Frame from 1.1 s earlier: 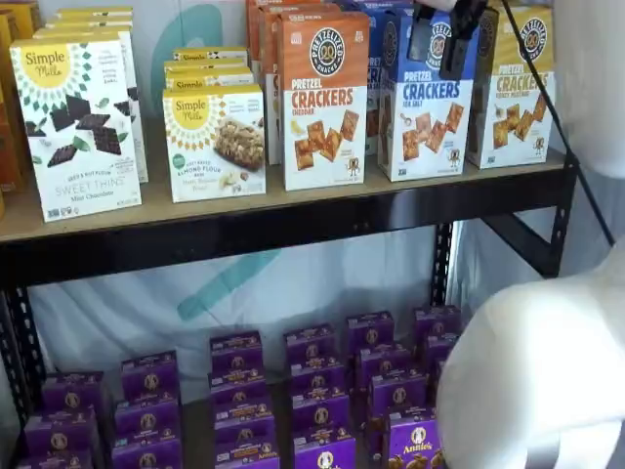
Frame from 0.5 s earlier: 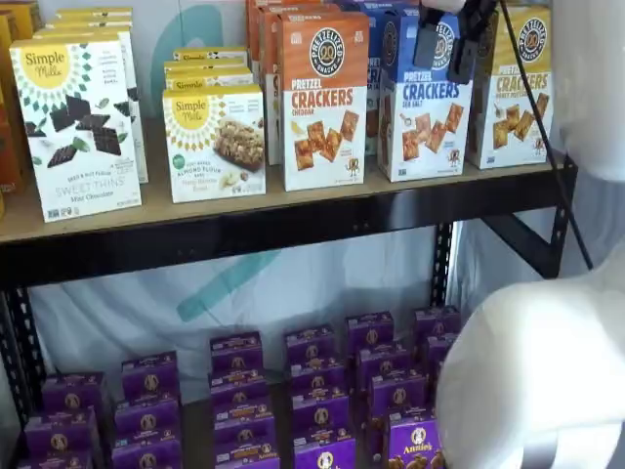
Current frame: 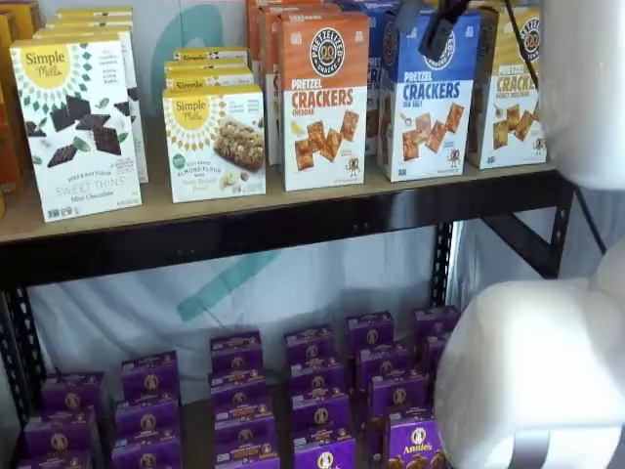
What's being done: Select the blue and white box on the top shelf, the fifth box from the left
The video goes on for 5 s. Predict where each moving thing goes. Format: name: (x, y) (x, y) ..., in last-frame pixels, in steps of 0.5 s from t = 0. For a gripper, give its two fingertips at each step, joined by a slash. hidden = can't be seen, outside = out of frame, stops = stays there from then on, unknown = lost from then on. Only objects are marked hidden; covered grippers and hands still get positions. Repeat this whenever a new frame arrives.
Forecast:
robot gripper: (401, 30)/(428, 58) (390, 4)/(408, 34) (393, 1)/(408, 28) (397, 4)/(411, 32) (402, 9)/(416, 37) (406, 16)/(422, 43) (412, 24)/(429, 49) (417, 33)/(433, 56) (421, 43)/(433, 59) stops

